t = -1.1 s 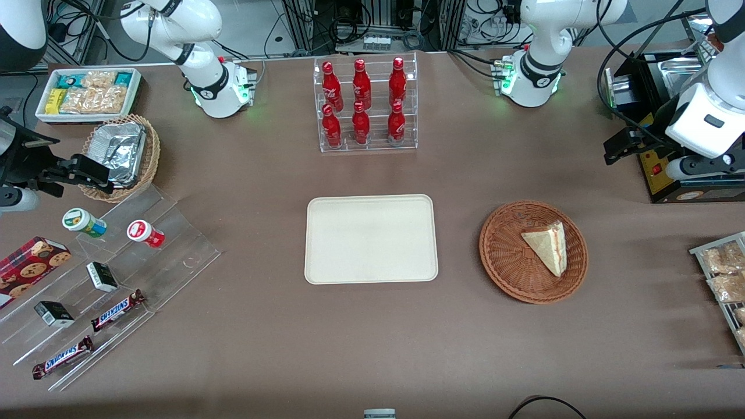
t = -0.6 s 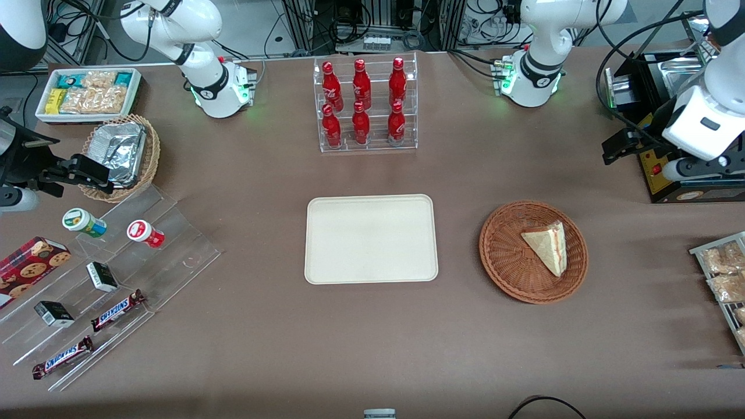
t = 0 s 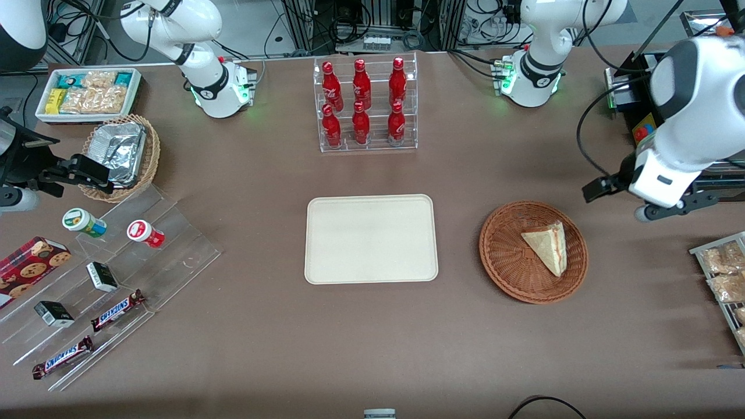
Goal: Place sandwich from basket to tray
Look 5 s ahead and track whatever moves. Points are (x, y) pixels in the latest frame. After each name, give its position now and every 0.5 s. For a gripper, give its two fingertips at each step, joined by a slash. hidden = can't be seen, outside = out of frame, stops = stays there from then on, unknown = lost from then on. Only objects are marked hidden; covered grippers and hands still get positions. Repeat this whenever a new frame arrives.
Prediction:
triangular sandwich: (548, 247) (548, 247) (548, 247) (548, 247) (548, 247) (548, 243) (523, 237) (476, 233) (428, 229) (406, 228) (402, 231)
gripper: (588, 199)/(626, 188) (574, 225)/(602, 206) (559, 240)/(582, 218) (550, 244)/(572, 222) (546, 240)/(555, 229) (547, 235)/(553, 229) (526, 225)/(531, 223) (460, 208)/(466, 207) (416, 208)/(421, 207) (402, 212)/(407, 211) (400, 216)/(404, 214)

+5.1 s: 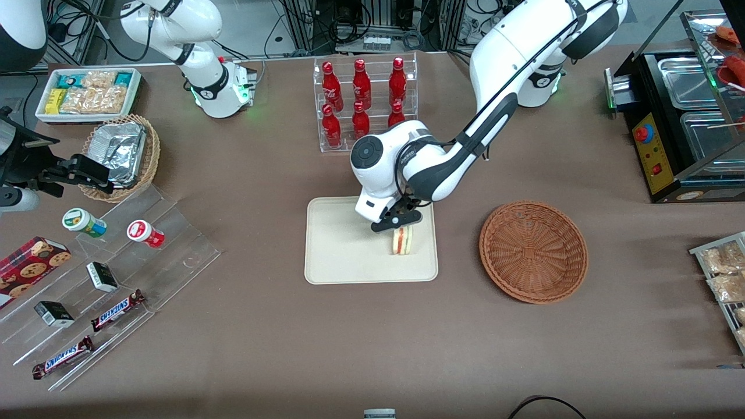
gripper: (400, 217)/(405, 215) (402, 221)/(406, 220) (392, 226)/(410, 220) (385, 233)/(415, 220) (406, 246)/(437, 231) (463, 253)/(498, 238) (510, 239)/(548, 225) (546, 194)/(588, 181) (560, 152)/(606, 146) (570, 147)/(617, 141) (596, 142)/(643, 133)

